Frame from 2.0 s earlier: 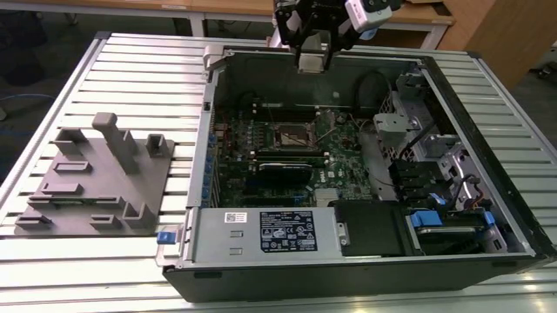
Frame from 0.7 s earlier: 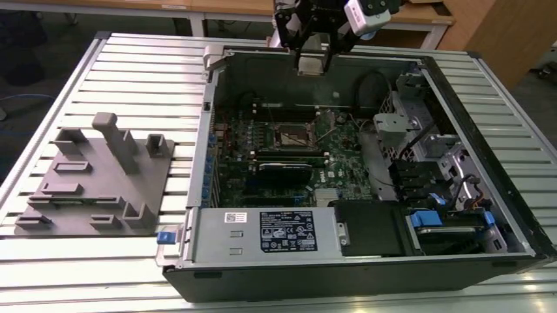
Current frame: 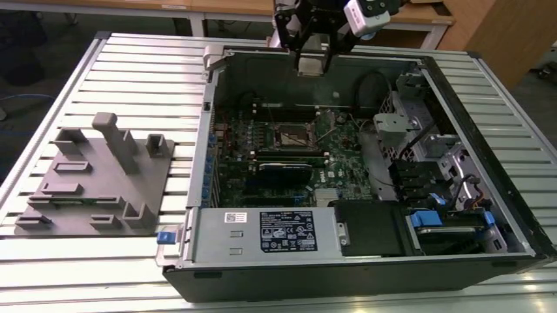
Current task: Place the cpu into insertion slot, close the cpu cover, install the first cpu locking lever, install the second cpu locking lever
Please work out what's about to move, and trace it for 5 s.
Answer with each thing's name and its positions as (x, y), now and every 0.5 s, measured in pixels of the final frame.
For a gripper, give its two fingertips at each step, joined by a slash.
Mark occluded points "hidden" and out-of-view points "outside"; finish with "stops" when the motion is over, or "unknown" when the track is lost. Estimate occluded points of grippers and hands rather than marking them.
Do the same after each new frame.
square silver CPU chip: (310, 66) (309, 69) (308, 73) (307, 76) (307, 80) (306, 82) stops
gripper: (322, 72)/(297, 71) (322, 75)/(297, 73) (321, 78)/(296, 77) (319, 82)/(295, 80) (318, 86)/(294, 84) (318, 87)/(294, 86) stops

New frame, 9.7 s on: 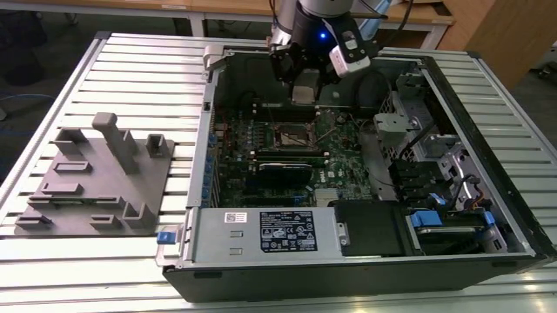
square silver CPU chip: (303, 95) (302, 97) (301, 99) (301, 101) (300, 103) (299, 105) (297, 106) (296, 107) (295, 109) stops
gripper: (314, 100)/(291, 99) (314, 102)/(291, 101) (313, 104)/(290, 103) (311, 105)/(289, 104) (310, 107)/(288, 107) (309, 109)/(287, 109) (308, 111)/(286, 110) (307, 112)/(285, 111) (306, 113)/(284, 113) stops

